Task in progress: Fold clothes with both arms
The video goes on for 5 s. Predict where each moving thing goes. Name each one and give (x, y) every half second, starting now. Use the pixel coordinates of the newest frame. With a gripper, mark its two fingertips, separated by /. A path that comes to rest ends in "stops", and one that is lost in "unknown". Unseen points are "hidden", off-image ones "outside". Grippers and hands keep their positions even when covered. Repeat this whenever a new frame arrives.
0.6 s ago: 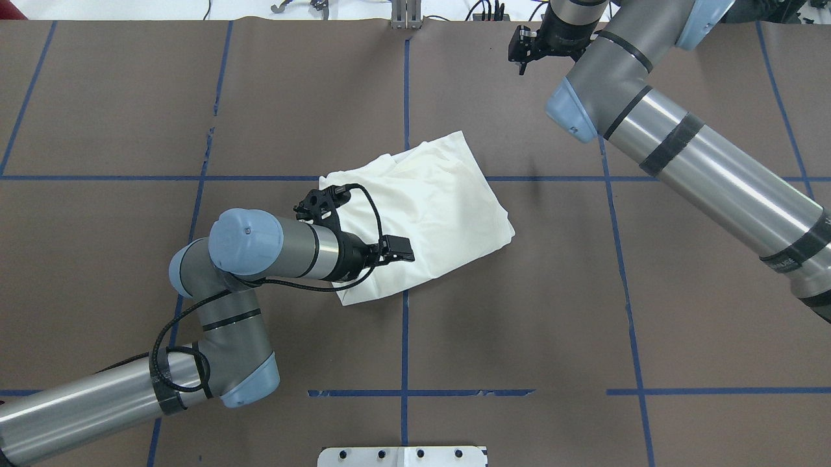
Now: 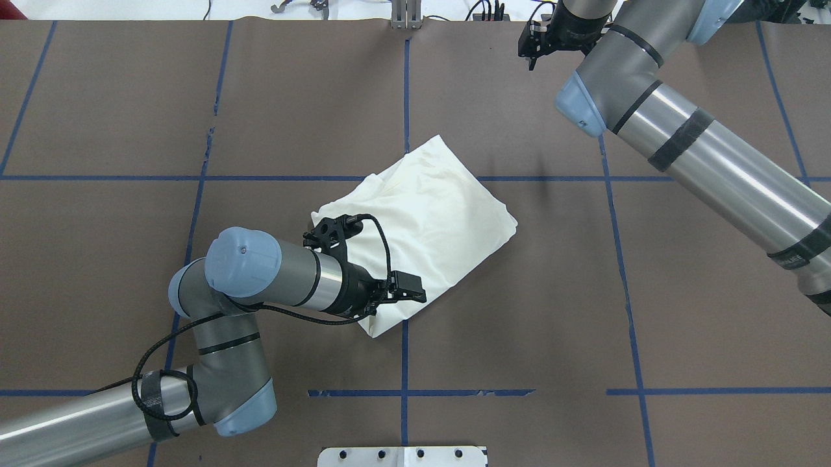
robot's left gripper: (383, 309)/(423, 297) (371, 332)/(412, 322) (294, 237)/(333, 230) (140, 124)/(185, 130) outside outside outside outside outside outside outside
robot's right gripper: (532, 67)/(581, 68) (539, 63)/(589, 64) (607, 67)/(658, 68) (728, 80)/(784, 73) outside outside outside outside outside outside outside

